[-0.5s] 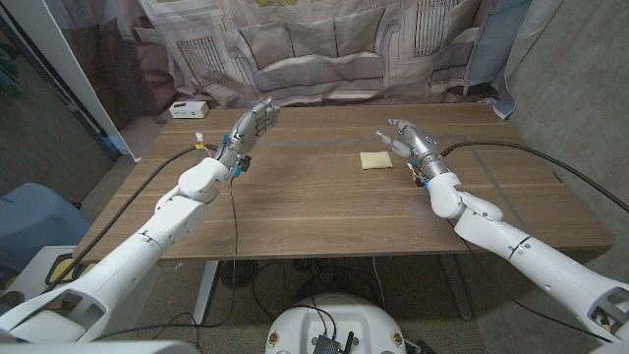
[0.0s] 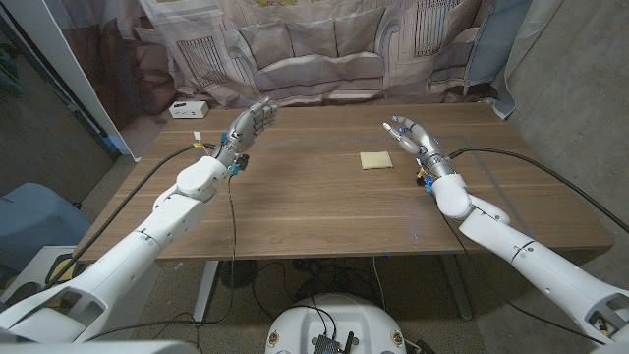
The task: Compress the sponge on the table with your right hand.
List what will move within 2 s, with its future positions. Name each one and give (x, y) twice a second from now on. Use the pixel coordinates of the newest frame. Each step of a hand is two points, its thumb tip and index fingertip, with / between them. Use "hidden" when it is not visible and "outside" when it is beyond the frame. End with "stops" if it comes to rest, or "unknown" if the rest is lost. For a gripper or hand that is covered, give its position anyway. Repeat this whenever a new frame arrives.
right robot hand: (383, 124)/(393, 118) (393, 115)/(397, 113) (405, 113)/(402, 115) (416, 112)/(408, 118) (428, 110)/(413, 120)

